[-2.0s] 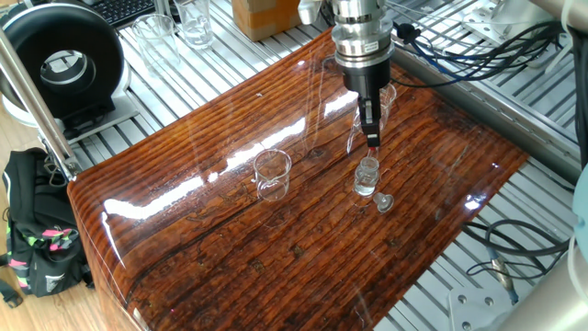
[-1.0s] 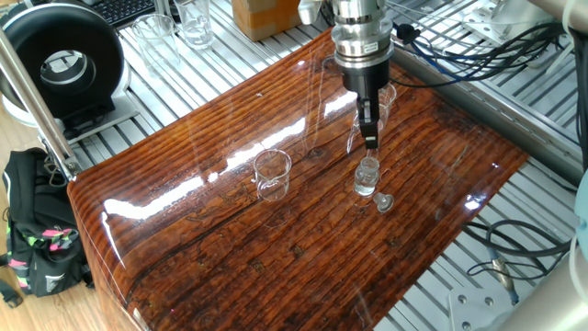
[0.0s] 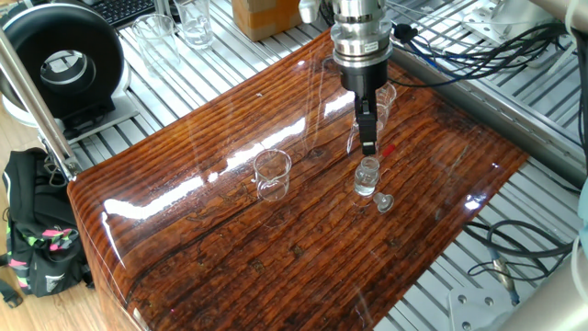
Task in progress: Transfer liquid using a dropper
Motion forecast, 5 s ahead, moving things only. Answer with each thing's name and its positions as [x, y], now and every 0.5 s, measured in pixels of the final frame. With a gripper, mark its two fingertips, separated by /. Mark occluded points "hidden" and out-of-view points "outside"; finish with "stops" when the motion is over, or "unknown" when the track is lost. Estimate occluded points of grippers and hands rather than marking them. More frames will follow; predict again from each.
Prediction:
gripper: [367, 153]/[366, 131] [367, 151]/[366, 129] [369, 145]/[369, 125] [372, 145]/[374, 125] [376, 145]/[380, 125] [376, 143]/[383, 124] [375, 147]/[384, 129] [373, 147]/[383, 131] [371, 146]/[383, 130] [386, 157]/[398, 142] [377, 157]/[391, 141]

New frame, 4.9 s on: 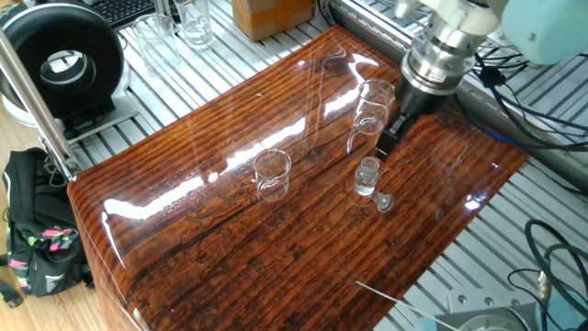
gripper: [378, 158]/[391, 142] [371, 151]/[384, 134] [359, 143]/[370, 126] [355, 148]/[366, 130] [362, 154]/[370, 134] [362, 163]/[368, 143] [374, 166]/[379, 148] [375, 166]/[379, 150] [375, 165]/[379, 150] [377, 164]/[380, 153] [378, 165]/[381, 154]

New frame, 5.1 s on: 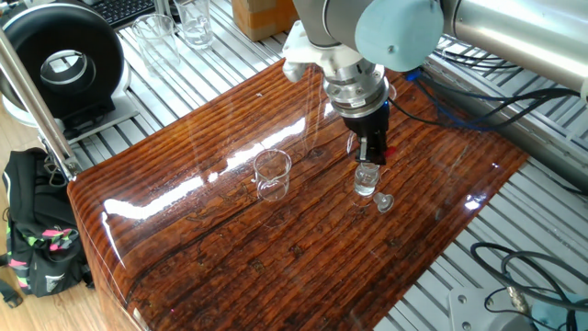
glass dropper with red bulb: [376, 165] [376, 165] [376, 165] [376, 165] [376, 165] [377, 167] [378, 164] [382, 157] [389, 150] [395, 144] [397, 137]
gripper: [379, 165]/[382, 154] [379, 166]/[382, 154] [380, 165]/[382, 155] [380, 165]/[382, 157] [381, 165]/[382, 158] [381, 165]/[383, 158] [381, 161]/[382, 155] [385, 154]/[386, 148] [390, 149]/[392, 143] [398, 142]/[399, 136] [399, 134]/[400, 129]

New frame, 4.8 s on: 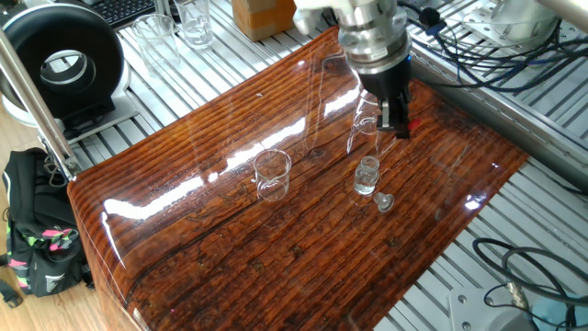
glass dropper with red bulb: [401, 138] [391, 135] [388, 134] [386, 134] [385, 134] [380, 134] [354, 131] [335, 129] [317, 126] [299, 127] [286, 129]
gripper: [400, 137]/[401, 132] [394, 133]/[395, 128] [386, 134]/[388, 129] [393, 128]/[394, 124] [382, 129]/[382, 124] [345, 136]/[346, 131] [337, 136]/[339, 131] [342, 125]/[342, 120] [323, 122]/[324, 117] [295, 126]/[295, 121] [281, 130]/[282, 125]

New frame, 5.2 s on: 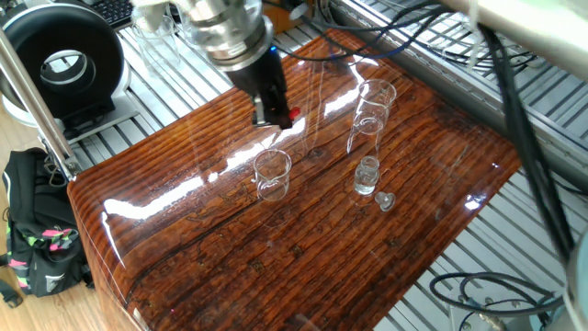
glass dropper with red bulb: [282, 130] [282, 130] [278, 142] [278, 142] [278, 145] [277, 162] [277, 162] [276, 166] [274, 169] stops
gripper: [283, 132]/[283, 127] [284, 142]/[285, 138] [284, 150]/[285, 145] [284, 156]/[284, 151] [284, 159]/[284, 154] [283, 162]/[284, 157] [282, 163]/[283, 158] [280, 166]/[281, 161] stops

